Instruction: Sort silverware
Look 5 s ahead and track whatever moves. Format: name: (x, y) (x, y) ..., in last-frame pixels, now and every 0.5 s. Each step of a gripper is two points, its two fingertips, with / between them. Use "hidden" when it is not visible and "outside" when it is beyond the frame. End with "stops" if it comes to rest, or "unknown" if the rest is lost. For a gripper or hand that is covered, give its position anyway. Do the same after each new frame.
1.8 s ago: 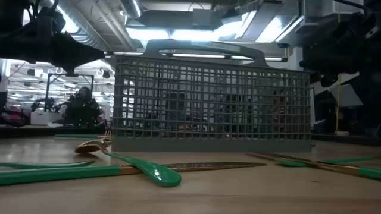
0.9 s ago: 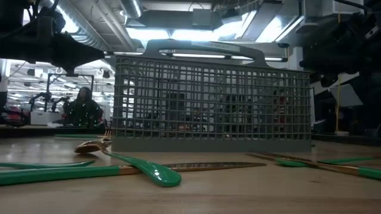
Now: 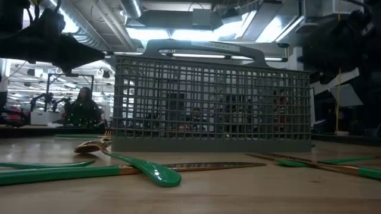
green-handled gold knife: (95, 137) (95, 137) (95, 137) (95, 137) (95, 137) (95, 137) (93, 137) (89, 138) (88, 134) (71, 136) (74, 129)
robot's left gripper: (104, 56)/(105, 55) (104, 40)/(104, 37) (100, 67)/(100, 65) (104, 98)/(104, 98) (95, 120)/(95, 121) (99, 132)/(97, 134) (98, 140)/(98, 142) (97, 142)/(97, 142) (98, 134)/(98, 135) (80, 138)/(80, 138) (89, 129)/(88, 129)
robot's right gripper: (302, 50)/(298, 56) outside (302, 12)/(300, 20) (285, 8)/(286, 16) (282, 1)/(282, 8) stops

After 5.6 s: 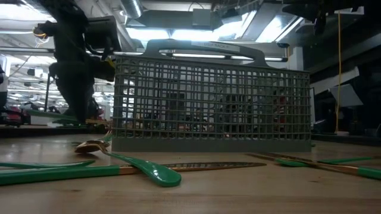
green-handled gold knife: (77, 120) (51, 120) (47, 119) (65, 100) (112, 45) (142, 16) (156, 9) (158, 16) (157, 21) (155, 29) (155, 42)
robot's left gripper: (84, 122)/(83, 122) (50, 123)/(50, 122) (39, 121)/(39, 120) (68, 104)/(69, 103) (128, 45)/(129, 43) outside (170, 4)/(169, 1) (166, 12)/(166, 10) (165, 18)/(165, 16) (163, 25)/(162, 22) (163, 43)/(163, 41)
robot's right gripper: (282, 1)/(282, 8) (282, 0)/(282, 8) outside/(282, 7) outside/(282, 7) outside/(282, 7) outside/(270, 5) outside/(229, 4) outside outside outside outside

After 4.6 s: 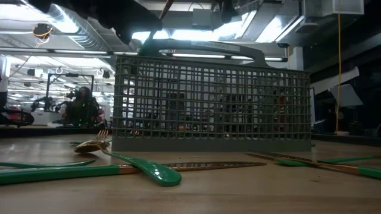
green-handled gold knife: (154, 31) (155, 44) (156, 57) (155, 65) stops
robot's left gripper: (162, 28)/(161, 26) (163, 44)/(163, 42) (163, 45)/(163, 41) (166, 41)/(165, 33) (158, 0)/outside (142, 14)/(142, 4) (143, 24)/(144, 15) stops
robot's right gripper: outside outside outside outside outside (245, 11)/(246, 21) outside outside outside outside outside

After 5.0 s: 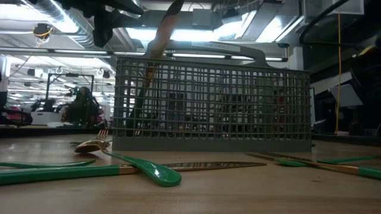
green-handled gold spoon: (345, 161) (345, 161) (345, 161) (345, 161) (339, 159) (324, 152) (309, 131) (301, 89) (292, 46) (283, 19) (268, 57)
green-handled gold knife: (339, 169) (339, 169) (339, 169) (339, 169) (335, 168) (327, 167) (320, 165) (317, 169) (315, 173) (313, 176) (313, 176)
robot's right gripper: outside outside outside outside outside outside outside outside outside outside (307, 28)/(307, 28)

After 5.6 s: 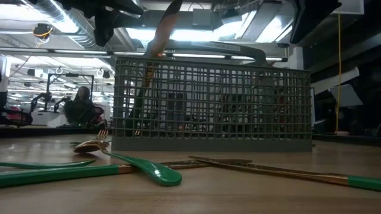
robot's left gripper: (143, 24)/(144, 15) (143, 24)/(143, 15) (136, 31)/(137, 22) (112, 7)/outside outside outside outside outside outside outside outside
robot's right gripper: (294, 41)/(293, 41) (293, 7)/(292, 9) outside outside outside/(302, 27) outside/(304, 27) (302, 1)/(301, 28) (292, 7)/(293, 32) (292, 8)/(292, 32) (286, 12)/(287, 35) (288, 11)/(289, 34)

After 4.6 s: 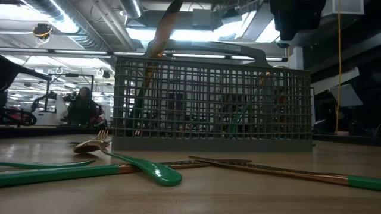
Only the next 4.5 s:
green-handled gold utensil: (36, 165) hidden hidden hidden hidden hidden (168, 26) (169, 49) (172, 71) (176, 92)
robot's left gripper: outside outside outside outside outside outside (160, 18)/(159, 19) (163, 20)/(159, 26) (159, 6)/(157, 11) outside
robot's right gripper: (286, 12)/(287, 35) (288, 11)/(289, 34) outside outside outside outside outside outside outside outside

